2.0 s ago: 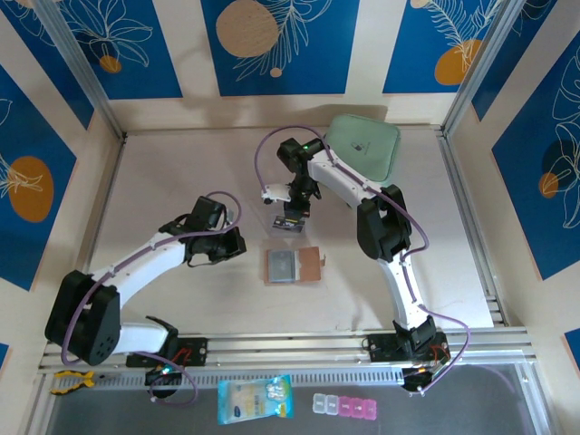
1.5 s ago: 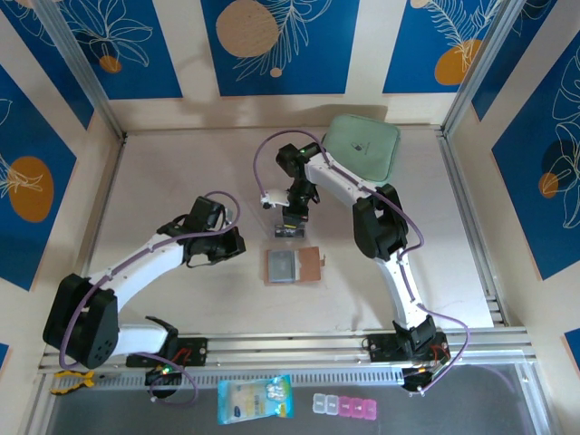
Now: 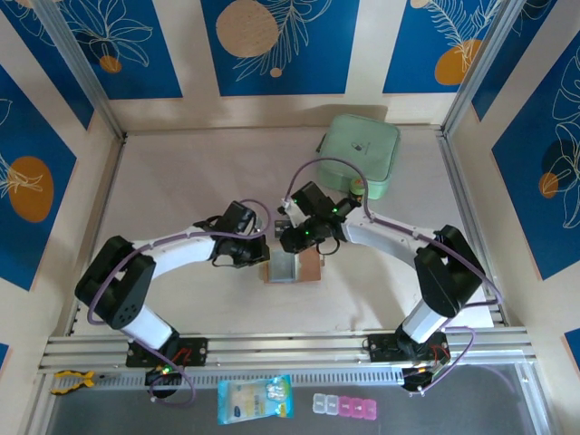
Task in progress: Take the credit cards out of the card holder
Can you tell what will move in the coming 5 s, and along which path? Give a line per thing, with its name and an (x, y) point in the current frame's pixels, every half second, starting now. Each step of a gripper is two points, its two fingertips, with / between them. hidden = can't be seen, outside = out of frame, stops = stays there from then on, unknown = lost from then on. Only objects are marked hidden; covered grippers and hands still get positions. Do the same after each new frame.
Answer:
robot's left gripper: (270, 254)/(271, 254) (271, 258)/(271, 258) (268, 263)/(268, 263) (267, 262)/(267, 262) (267, 262)/(267, 262) (267, 262)/(267, 262) (265, 260)/(265, 260) (275, 254)/(281, 252) (280, 258)/(286, 256) (288, 251)/(294, 249) (302, 253)/(310, 250)
robot's right gripper: (292, 236)/(296, 235) (294, 246)/(299, 246) (288, 251)/(300, 252) (287, 257)/(298, 258) (287, 258)/(296, 259) (292, 258)/(302, 259) (296, 260)/(304, 261) (297, 261)/(303, 261) (297, 261)/(303, 262) (304, 254)/(311, 255) (326, 242)/(334, 244)

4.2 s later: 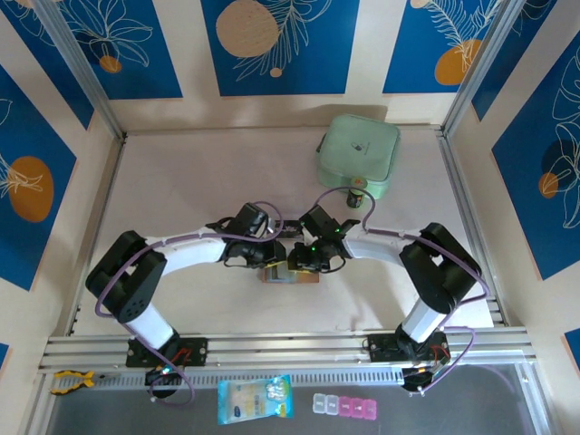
robot's left gripper: (282, 257)/(287, 255) (294, 248)/(301, 246) (304, 255)/(314, 253) (305, 256)/(315, 253) (286, 250)/(295, 247) (269, 257)/(274, 255) stops
robot's right gripper: (298, 260)/(305, 261) (311, 251)/(319, 252) (333, 242)/(341, 244) (332, 245)/(341, 248) (320, 248)/(328, 250) (301, 250)/(310, 252) (294, 253)/(302, 254) stops

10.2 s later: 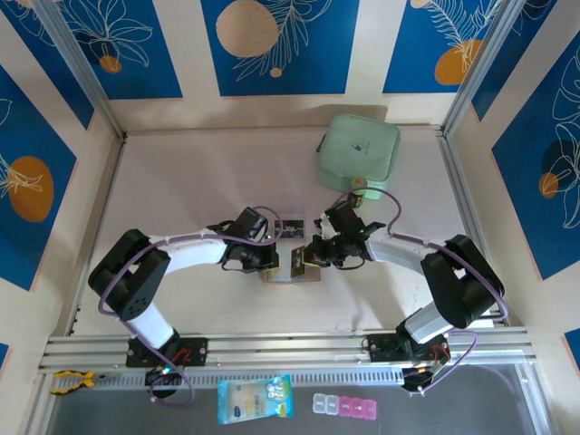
black credit card: (297, 262) (303, 245) (300, 232) (295, 219) (291, 222) (289, 227) stops
robot's left gripper: (279, 262)/(279, 262) (279, 260)/(280, 260) (275, 256)/(277, 255) (262, 254)/(263, 254) (255, 256)/(256, 256) (254, 256)/(256, 256) (263, 256)/(264, 256) (268, 262)/(269, 262) stops
robot's right gripper: (311, 253)/(312, 253) (317, 240)/(317, 240) (314, 218)/(314, 218) (309, 208)/(309, 207) (306, 213)/(306, 213) (306, 216)/(306, 212) (302, 218)/(305, 215) (306, 233)/(308, 232) (299, 238)/(305, 239) (294, 245)/(300, 246) (287, 252)/(297, 254)

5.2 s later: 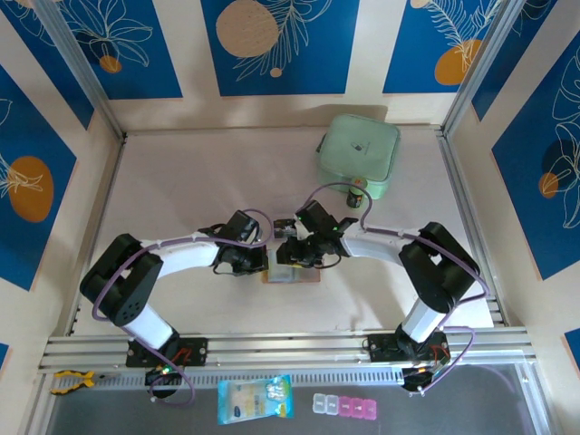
robot's left gripper: (268, 264)/(269, 264) (268, 264)/(269, 264) (268, 264)/(269, 264) (268, 264)/(269, 264) (268, 264)/(269, 264) (268, 264)/(269, 264) (268, 264)/(268, 264) (268, 258)/(270, 258) (278, 257)/(282, 256) (280, 259)/(284, 258) (285, 254)/(290, 252)
robot's right gripper: (285, 253)/(295, 255) (285, 255)/(294, 257) (287, 257)/(296, 259) (290, 257)/(299, 259) (288, 253)/(296, 255) (285, 257)/(294, 259) (294, 258)/(303, 260) (295, 259)/(303, 260) (294, 259)/(302, 260) (295, 259)/(303, 260) (300, 252)/(308, 254)

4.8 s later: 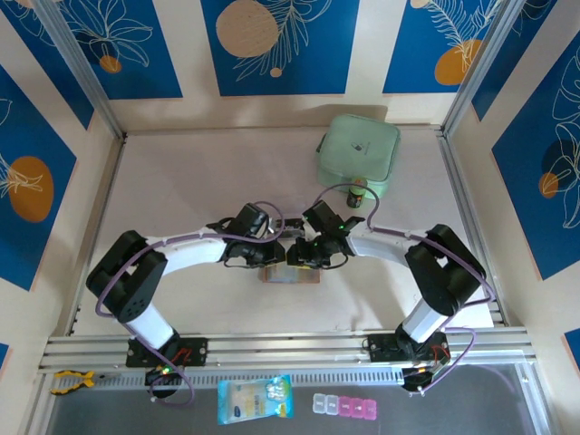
robot's left gripper: (282, 256)/(286, 255) (293, 251)/(300, 249) (301, 255)/(310, 254) (301, 255)/(312, 253) (290, 255)/(298, 253) (273, 256)/(279, 254) (268, 259)/(272, 258) (267, 259)/(271, 258) (267, 261)/(268, 261) stops
robot's right gripper: (297, 255)/(304, 257) (312, 249)/(320, 250) (325, 245)/(333, 247) (327, 246)/(335, 248) (319, 253)/(328, 255) (303, 252)/(311, 253) (292, 252)/(300, 253) (290, 253)/(297, 254) (290, 256)/(298, 256) stops

